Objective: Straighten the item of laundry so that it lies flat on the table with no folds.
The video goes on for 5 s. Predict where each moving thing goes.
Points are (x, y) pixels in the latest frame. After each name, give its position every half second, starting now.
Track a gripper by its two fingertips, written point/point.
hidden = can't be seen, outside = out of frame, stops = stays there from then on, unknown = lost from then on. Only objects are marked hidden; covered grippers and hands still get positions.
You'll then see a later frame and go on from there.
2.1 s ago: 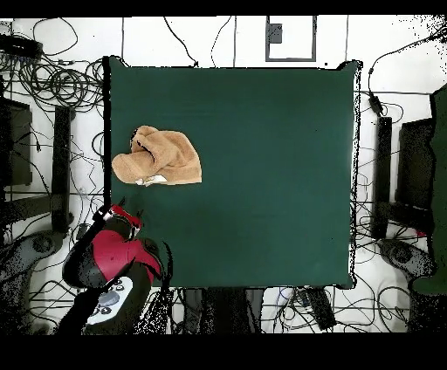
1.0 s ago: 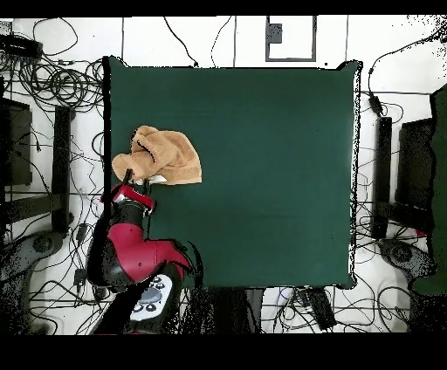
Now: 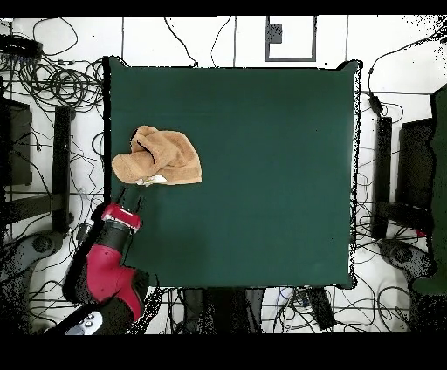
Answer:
gripper: (130, 187)/(142, 194) (170, 181)/(181, 188) (170, 181)/(181, 187) (170, 179)/(181, 186) (169, 178)/(181, 183) (169, 179)/(181, 183) (169, 173)/(182, 178) (170, 164)/(183, 169) (177, 162)/(191, 168) (178, 160)/(191, 164) (162, 147)/(174, 152)

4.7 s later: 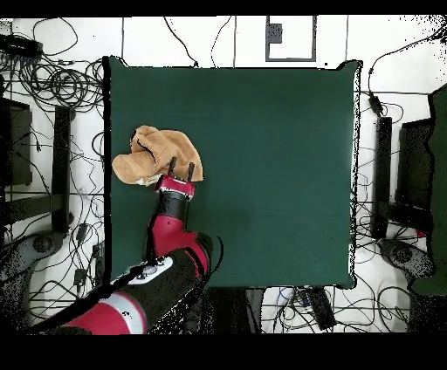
tan towel: (159, 157) (153, 153) (149, 151) stops
gripper: (176, 157)/(189, 162) (157, 144)/(169, 150) (145, 141)/(157, 147) (144, 145)/(155, 150) (147, 144)/(158, 149) (146, 143)/(158, 150) (146, 143)/(158, 150) (147, 143)/(159, 150) (150, 141)/(160, 148) (158, 143)/(159, 144) (158, 143)/(159, 144)

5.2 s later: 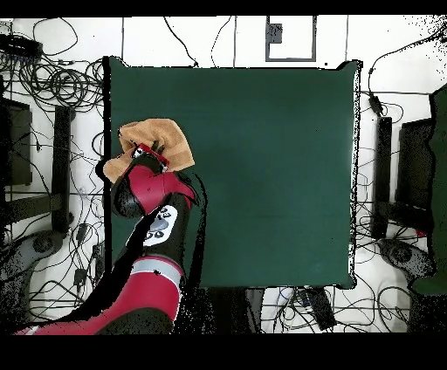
tan towel: (149, 150) (149, 152) (147, 162) (153, 166) (157, 168) (170, 175) (186, 187) (192, 197) (192, 199) (190, 201) (186, 203)
gripper: (158, 144)/(159, 144) (158, 145)/(158, 145) (154, 155)/(154, 155) (162, 162)/(163, 162) (163, 163)/(164, 163) (176, 166)/(176, 166) (203, 184)/(203, 184) (211, 200)/(211, 200) (210, 203)/(211, 203) (203, 203)/(215, 208) (195, 206)/(207, 210)

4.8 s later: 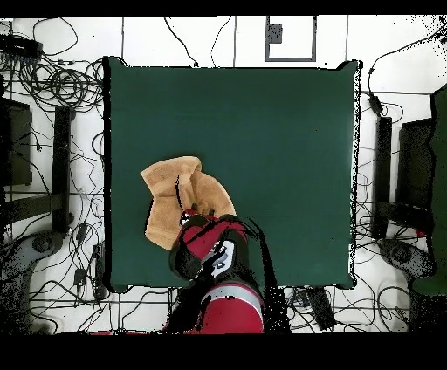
tan towel: (187, 202) (183, 203) (183, 203) (183, 203) (183, 203) (182, 203) (182, 203) (181, 203) (176, 203) (154, 213) (140, 226)
gripper: (196, 206)/(209, 210) (194, 205)/(206, 210) (195, 204)/(206, 210) (195, 203)/(206, 210) (196, 201)/(205, 209) (196, 200)/(204, 209) (197, 199)/(204, 209) (198, 198)/(204, 209) (193, 198)/(198, 209) (164, 210)/(171, 221) (142, 237)/(149, 247)

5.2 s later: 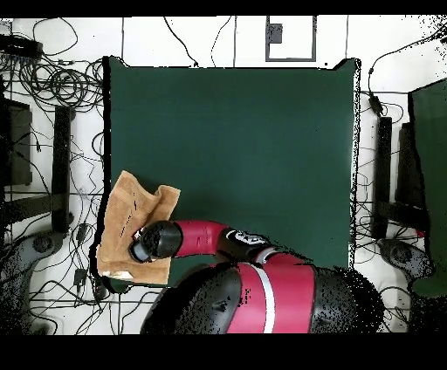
tan towel: (137, 230) (136, 234) (136, 235) (136, 235) (136, 235) (136, 235) (136, 235) (136, 235) (134, 236) (125, 240) (124, 240)
gripper: (140, 241)/(147, 252) (137, 248)/(146, 257) (135, 253)/(146, 258) (147, 239)/(158, 245) (159, 207)/(171, 213) (168, 180)/(180, 186) (170, 176)/(182, 182) (170, 176)/(182, 181) (161, 182)/(173, 187) (137, 194)/(150, 198) (140, 194)/(152, 197)

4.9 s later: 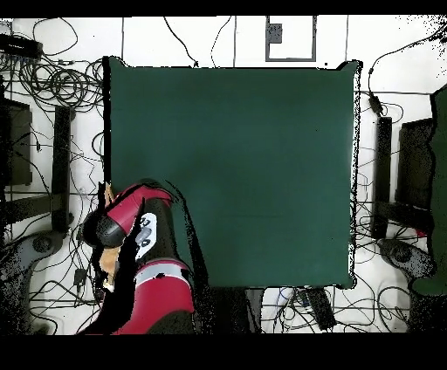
tan towel: (124, 240) (124, 240) (124, 240) (132, 244) stops
gripper: (139, 194)/(152, 197) (140, 193)/(153, 197) (141, 192)/(154, 196) (158, 185)/(170, 191) (184, 184)/(195, 189) (182, 183)/(193, 190) (183, 183)/(193, 191) (176, 195)/(186, 203) (174, 198)/(184, 206) (165, 204)/(176, 211) (172, 208)/(185, 213)

